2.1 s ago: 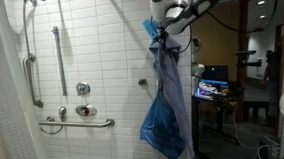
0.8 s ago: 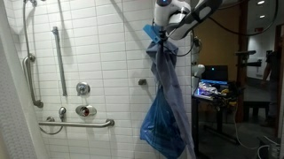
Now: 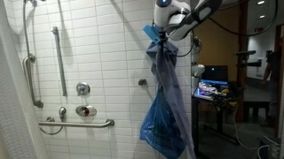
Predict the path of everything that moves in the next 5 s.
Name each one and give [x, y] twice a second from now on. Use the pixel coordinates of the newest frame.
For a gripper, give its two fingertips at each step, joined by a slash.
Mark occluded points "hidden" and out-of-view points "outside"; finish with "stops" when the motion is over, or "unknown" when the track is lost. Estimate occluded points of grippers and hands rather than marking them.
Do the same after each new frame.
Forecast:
blue-grey garment: [171, 91] [171, 78] [170, 62] [166, 57] [161, 61] [157, 65] [156, 62] [158, 71] [160, 80] [162, 82] [163, 87]
gripper: [160, 40]/[160, 40] [161, 30]/[160, 29] [160, 3]/[160, 2] outside outside [138, 8]/[138, 8] [137, 3]/[136, 2] [142, 18]/[141, 18] [148, 23]/[148, 22] [151, 23]/[150, 23] [151, 30]/[150, 29]

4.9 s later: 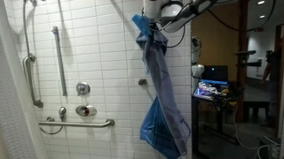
blue-grey garment: [162, 87] [164, 91] [165, 94] [166, 98] [166, 100] [166, 101] [166, 102] [164, 95] [161, 82] [160, 80] [161, 85]
gripper: [151, 29]/[150, 28] [151, 35]/[150, 35] [152, 40]/[152, 40] [152, 41]/[152, 41] [152, 45]/[151, 44] [151, 46]/[151, 45] [151, 46]/[151, 45] [151, 38]/[150, 37] [150, 18]/[150, 17] [150, 20]/[150, 19] [150, 27]/[150, 26]

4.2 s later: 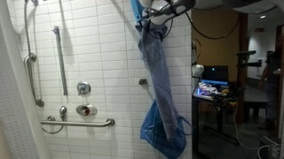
blue-grey garment: [159, 76] [161, 82] [162, 87] [163, 92] [164, 95] [165, 102] [164, 106] [163, 109] [163, 112] stops
gripper: [150, 17]/[150, 17] [150, 21]/[150, 21] [151, 30]/[151, 30] [152, 33]/[151, 33] [150, 34]/[149, 34] [148, 41]/[147, 40] [144, 44]/[143, 44] [142, 49]/[141, 49] [140, 54]/[139, 54] [139, 56]/[138, 56] [143, 54]/[143, 54]

